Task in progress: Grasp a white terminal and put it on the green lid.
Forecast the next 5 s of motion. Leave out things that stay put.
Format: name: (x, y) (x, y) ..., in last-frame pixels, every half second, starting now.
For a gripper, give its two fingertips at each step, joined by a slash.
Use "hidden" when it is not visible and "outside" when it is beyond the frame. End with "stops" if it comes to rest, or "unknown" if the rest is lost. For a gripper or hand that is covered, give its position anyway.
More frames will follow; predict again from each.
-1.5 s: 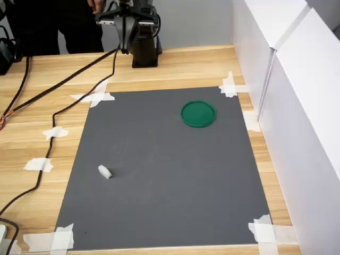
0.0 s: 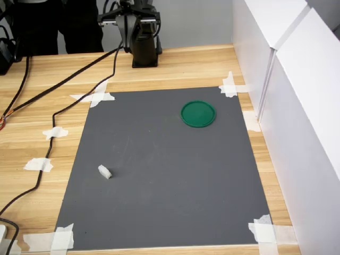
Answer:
white terminal: (105, 172) (105, 172) (105, 172) (105, 172) (105, 172) (105, 172) (105, 172) (108, 171) (112, 171) (152, 139) (192, 108)
gripper: (129, 53)/(129, 53) (129, 53)/(129, 53) (120, 36)/(120, 36) (117, 54)/(117, 54) (140, 87)/(115, 94) (121, 131)/(83, 141) (122, 158)/(88, 168) (121, 164)/(93, 174) (110, 167)/(106, 168) (167, 125)/(164, 127) (186, 98)/(184, 101)

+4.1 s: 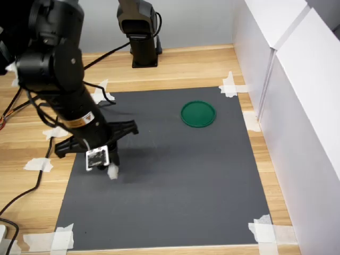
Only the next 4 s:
white terminal: (113, 171) (162, 131) (191, 107) (193, 105) (196, 108) (195, 121) stops
gripper: (117, 161)/(113, 162) (177, 115)/(174, 117) (185, 97)/(182, 99) (192, 100)/(189, 102) (192, 97)/(189, 101) (198, 90)/(184, 105) (195, 78)/(185, 84) (107, 44)/(107, 44) (115, 60)/(115, 60)

